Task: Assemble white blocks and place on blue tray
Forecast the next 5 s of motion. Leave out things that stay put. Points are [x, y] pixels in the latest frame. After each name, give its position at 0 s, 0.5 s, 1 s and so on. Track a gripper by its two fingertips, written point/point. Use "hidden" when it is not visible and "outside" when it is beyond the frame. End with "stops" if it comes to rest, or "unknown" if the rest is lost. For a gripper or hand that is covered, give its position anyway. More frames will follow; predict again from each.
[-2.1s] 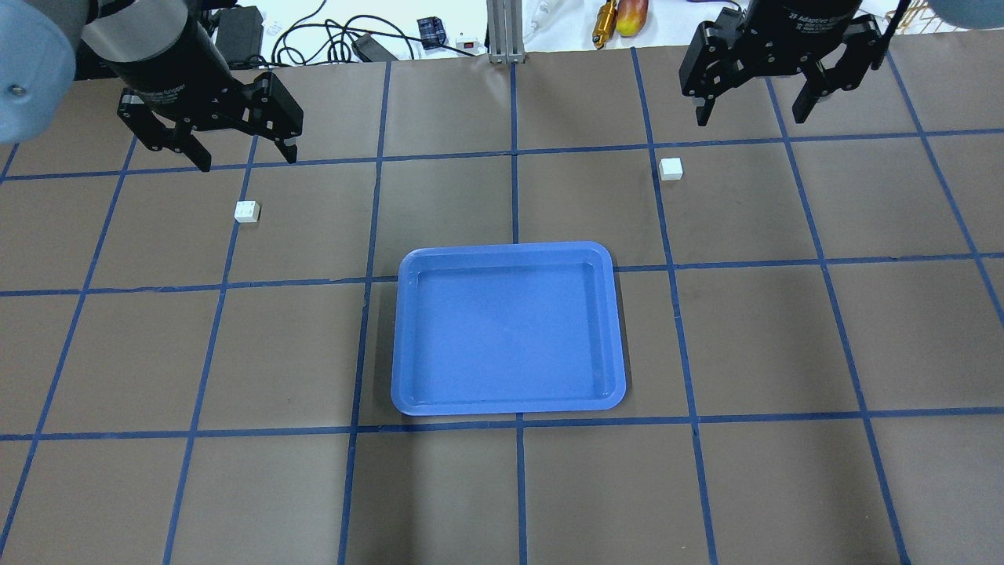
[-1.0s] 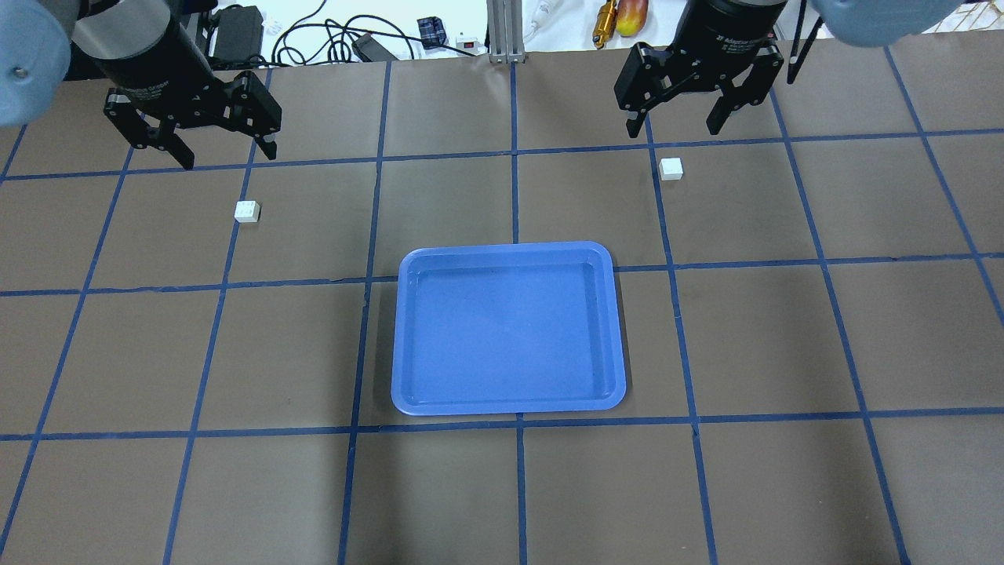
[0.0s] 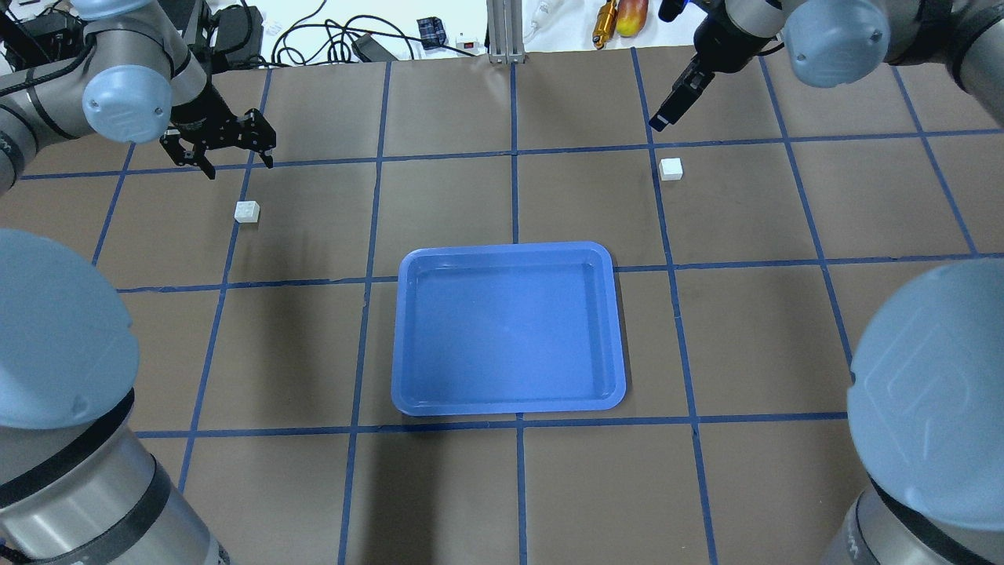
white block: [246, 212] [246, 212] [245, 212] [244, 212] [268, 213] [342, 236] [423, 277] [459, 304] [471, 311] [477, 320] [472, 327]
white block: [670, 168] [670, 168] [670, 168] [670, 168] [668, 165] [653, 158] [630, 153] [624, 198] [618, 250] [581, 284] [559, 288]
robot's left gripper: [217, 179]/[269, 170] [227, 203]/[274, 196] [233, 212]/[267, 209] [234, 215]/[253, 214] [263, 221]/[282, 219] [338, 224]/[358, 222] [418, 277]/[439, 273] [454, 309]/[474, 304] [468, 319]/[489, 313] [473, 327]/[494, 321] [453, 323]/[506, 310]
robot's right gripper: [650, 127]/[669, 91] [668, 145]/[676, 108] [682, 171]/[681, 133] [681, 183]/[676, 148] [675, 174]/[673, 159] [657, 161]/[655, 144] [634, 160]/[630, 143] [633, 218]/[628, 198] [611, 286]/[608, 264] [574, 297]/[573, 276] [561, 298]/[560, 278]

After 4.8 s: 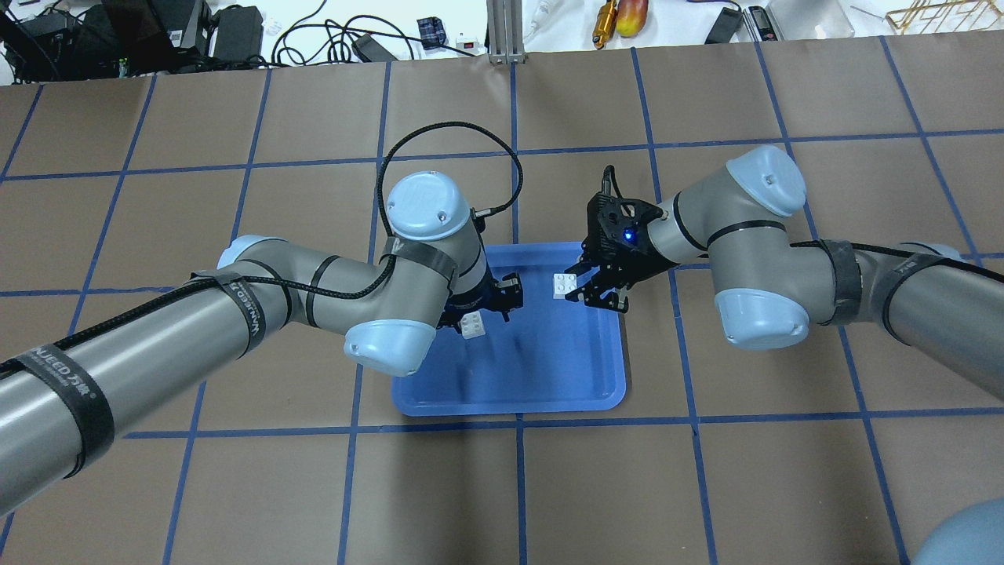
white block: [565, 286] [552, 290] [532, 292] [500, 296] [498, 308] [495, 317] [490, 322] [485, 327] stops
robot's left gripper: [464, 328]/[502, 318] [447, 318]/[502, 307] [417, 310]/[467, 299] [434, 329]/[444, 326] [447, 332]/[447, 332] stops
robot's right gripper: [569, 296]/[569, 275] [552, 302]/[551, 281] [528, 299]/[528, 279] [503, 305]/[503, 285] [501, 317]/[501, 297] [502, 329]/[502, 309] [493, 334]/[492, 314] [490, 337]/[489, 317] [494, 350]/[493, 306] [514, 311]/[519, 259] [544, 274]/[557, 220]

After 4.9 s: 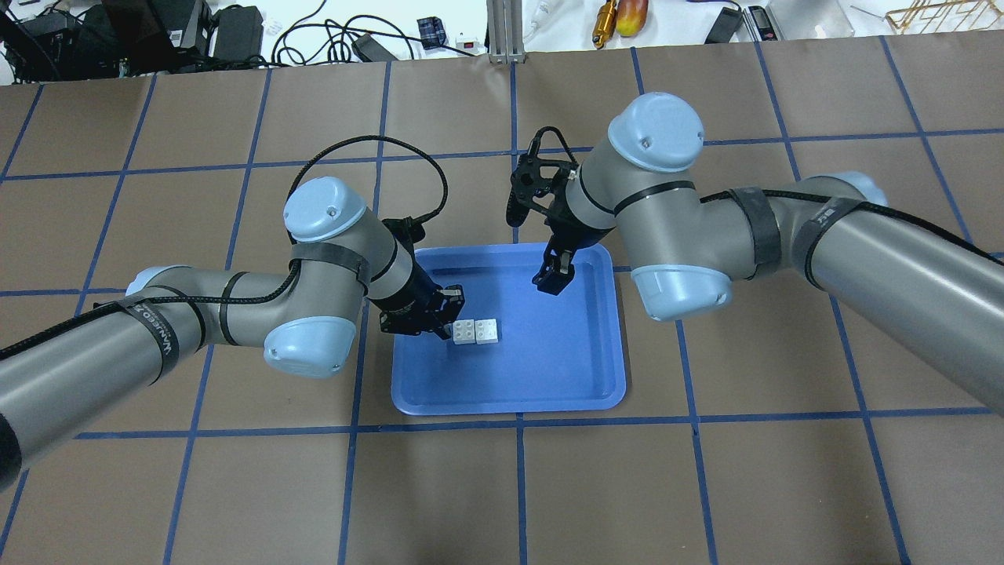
robot's left gripper: [447, 335]/[448, 335] [450, 336]/[451, 336] [454, 337]/[454, 337] [455, 335]/[455, 335] [456, 334]/[456, 333] [456, 333]/[456, 333] [443, 295]/[443, 295] [391, 252]/[394, 251] [301, 204]/[345, 189] [218, 194]/[294, 174] [227, 204]/[303, 190]
robot's right gripper: [539, 280]/[550, 226] [571, 234]/[591, 181] [597, 195]/[642, 152] [681, 158]/[750, 130] [702, 143]/[783, 130] [699, 149]/[779, 138] [697, 138]/[782, 136] [694, 127]/[780, 130] stops

